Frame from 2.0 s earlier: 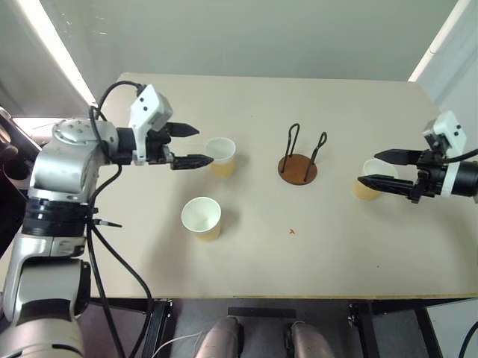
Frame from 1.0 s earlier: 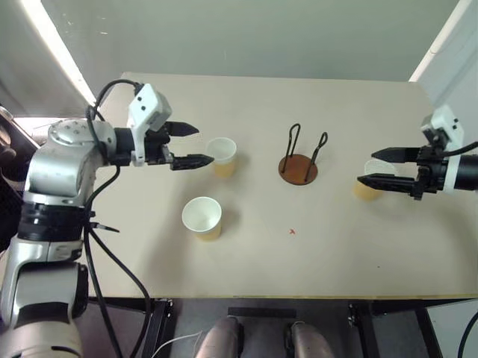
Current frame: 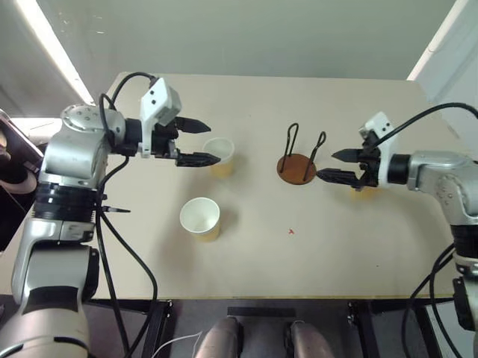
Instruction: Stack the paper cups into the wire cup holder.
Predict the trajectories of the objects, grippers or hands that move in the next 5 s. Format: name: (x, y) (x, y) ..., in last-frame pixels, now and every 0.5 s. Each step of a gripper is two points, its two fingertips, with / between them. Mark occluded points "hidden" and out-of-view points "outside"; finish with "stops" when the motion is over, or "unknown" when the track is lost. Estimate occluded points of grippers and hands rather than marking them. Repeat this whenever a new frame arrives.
wire cup holder with wooden base: (300, 160) (300, 160) (300, 160) (297, 162) (298, 202) (296, 216) stops
left gripper: (211, 130)/(221, 160) (211, 130)/(221, 160) (211, 131)/(221, 161) (210, 139)/(220, 168) (218, 147)/(223, 178) (223, 148)/(226, 181) (217, 155)/(220, 188) (197, 173)/(193, 214) (185, 207)/(175, 250) (192, 212)/(180, 254) (198, 214)/(188, 247)
right gripper: (331, 155)/(315, 173) (321, 156)/(309, 168) (312, 156)/(303, 164) (306, 157)/(303, 160) (310, 197)/(309, 202) (310, 213)/(310, 219) (332, 212)/(327, 242) (358, 160)/(350, 192) (347, 167)/(348, 202) (346, 169)/(349, 204) (345, 171)/(347, 206)

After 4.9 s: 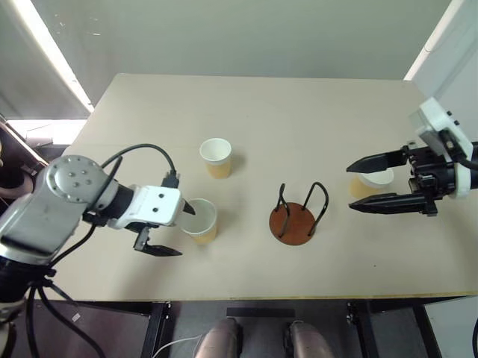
yellow and white paper cup: (201, 219) (208, 208) (245, 193) (281, 177) (312, 166) (308, 196) (306, 209) stops
yellow and white paper cup: (374, 179) (374, 179) (374, 179) (374, 179) (374, 179) (374, 179) (374, 179) (374, 179) (374, 181) (363, 156) (327, 158)
left gripper: (196, 214)/(182, 254) (209, 216)/(210, 222) (244, 198)/(245, 206) (279, 180)/(280, 190) (309, 166)/(310, 179) (324, 173)/(302, 203) (314, 159)/(294, 197) (261, 134)/(256, 173) (239, 126)/(240, 165) (233, 124)/(236, 162) (234, 120)/(238, 158)
right gripper: (346, 170)/(348, 205) (341, 174)/(343, 208) (349, 175)/(348, 209) (357, 176)/(354, 211) (363, 178)/(358, 213) (368, 174)/(361, 209) (372, 171)/(364, 205) (375, 172)/(369, 204) (375, 180)/(370, 196) (367, 162)/(360, 172) (334, 168)/(329, 179)

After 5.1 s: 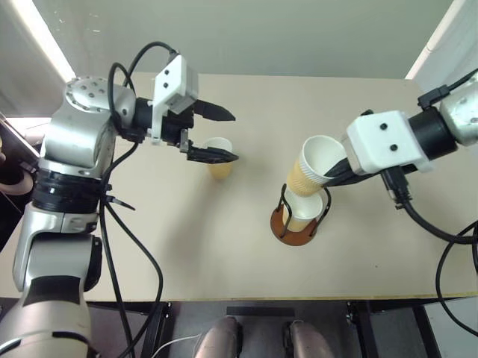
yellow and white paper cup: (317, 165) (313, 186) (305, 202) stops
yellow and white paper cup: (220, 157) (220, 157) (220, 157) (220, 157) (220, 157) (222, 155) (229, 149) (266, 133) (297, 131) (318, 152) (317, 171)
left gripper: (235, 119)/(239, 157) (235, 120)/(238, 158) (235, 121)/(238, 159) (231, 132)/(231, 165) (227, 143)/(223, 171) (228, 150)/(225, 172) (233, 153)/(233, 164) (265, 136)/(269, 148) (293, 133)/(297, 147) (313, 152)/(315, 168) (311, 171)/(312, 186)
right gripper: (324, 175)/(321, 186) (321, 196)/(320, 206) (300, 182)/(317, 217) (312, 161)/(322, 201) (325, 140)/(327, 185) (334, 131)/(332, 178) (339, 131)/(335, 176) (355, 132)/(347, 178) (373, 160)/(370, 208) (379, 181)/(375, 230) (382, 178)/(376, 225)

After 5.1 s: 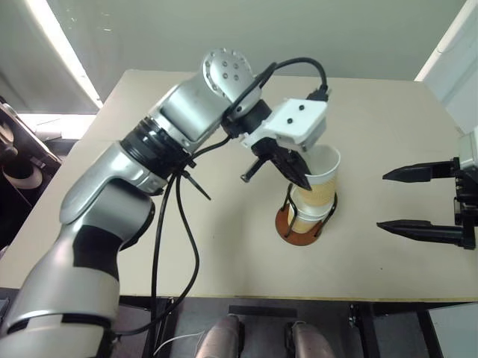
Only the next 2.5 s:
yellow and white paper cup: (317, 175) (312, 184) (309, 192) (305, 201) stops
left gripper: (311, 175)/(311, 190) (286, 152)/(291, 171) (257, 119)/(268, 144) (228, 87)/(244, 117) (208, 93)/(230, 118) (202, 97)/(226, 120)
right gripper: (382, 177)/(376, 224) (380, 175)/(373, 219) (378, 172)/(370, 214) (376, 169)/(366, 208) (380, 162)/(367, 196) (383, 159)/(370, 192)

